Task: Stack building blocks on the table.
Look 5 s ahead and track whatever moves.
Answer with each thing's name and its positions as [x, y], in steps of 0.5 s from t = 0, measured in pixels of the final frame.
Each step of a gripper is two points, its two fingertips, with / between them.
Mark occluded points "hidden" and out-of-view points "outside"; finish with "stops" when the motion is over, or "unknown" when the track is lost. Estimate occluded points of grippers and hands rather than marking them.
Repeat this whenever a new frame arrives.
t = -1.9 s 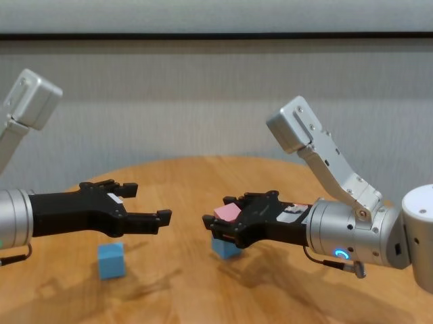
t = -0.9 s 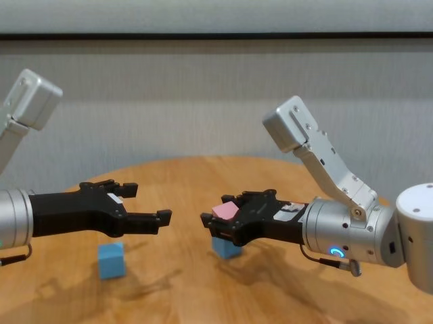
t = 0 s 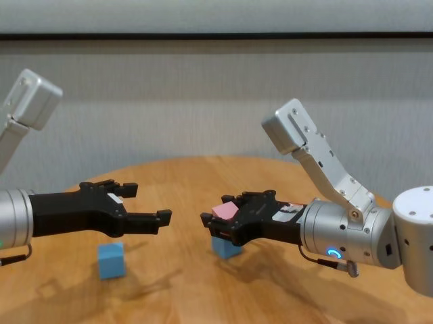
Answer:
robot's left gripper: [138, 182]/[169, 207] [138, 182]/[169, 207] [138, 182]/[169, 207] [138, 182]/[169, 207] [125, 179]/[156, 206] [104, 188]/[131, 219] [103, 214]/[127, 245] [105, 225]/[127, 255] [112, 232]/[134, 263] [116, 236]/[137, 265] [119, 241]/[134, 263]
robot's right gripper: [199, 217]/[217, 203] [196, 210]/[222, 191] [214, 164]/[250, 142] [267, 127]/[307, 106] [292, 128]/[332, 107] [290, 128]/[330, 107] stops

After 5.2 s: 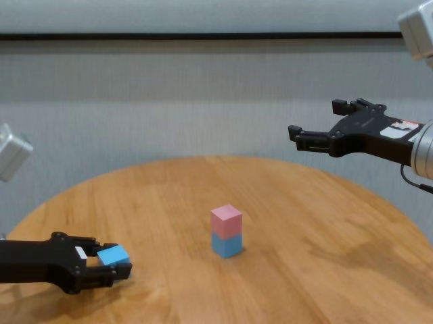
blue cube: [114, 263] [138, 230] [166, 204] [205, 202] [215, 195] [224, 199] [229, 199] [229, 200] [229, 200] [227, 200] [225, 199]
robot's left gripper: [119, 243]/[132, 261] [129, 224]/[138, 236] [172, 186]/[182, 199] [207, 179]/[217, 193] [218, 179]/[229, 191] [227, 179]/[237, 191] [232, 180]/[242, 192] [232, 180]/[243, 192] [232, 180]/[242, 192] [230, 181]/[241, 192] [228, 178]/[239, 190]

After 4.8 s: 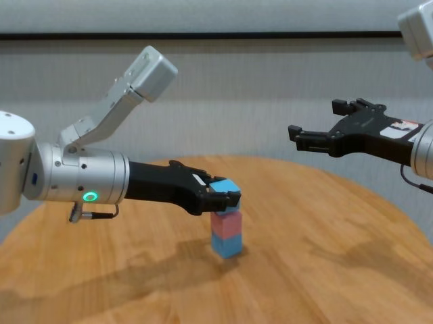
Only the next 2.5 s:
robot's left gripper: [228, 179]/[239, 191] [227, 177]/[241, 191] [224, 169]/[246, 193] [207, 152]/[235, 179] [174, 142]/[203, 168] [152, 151]/[181, 179]

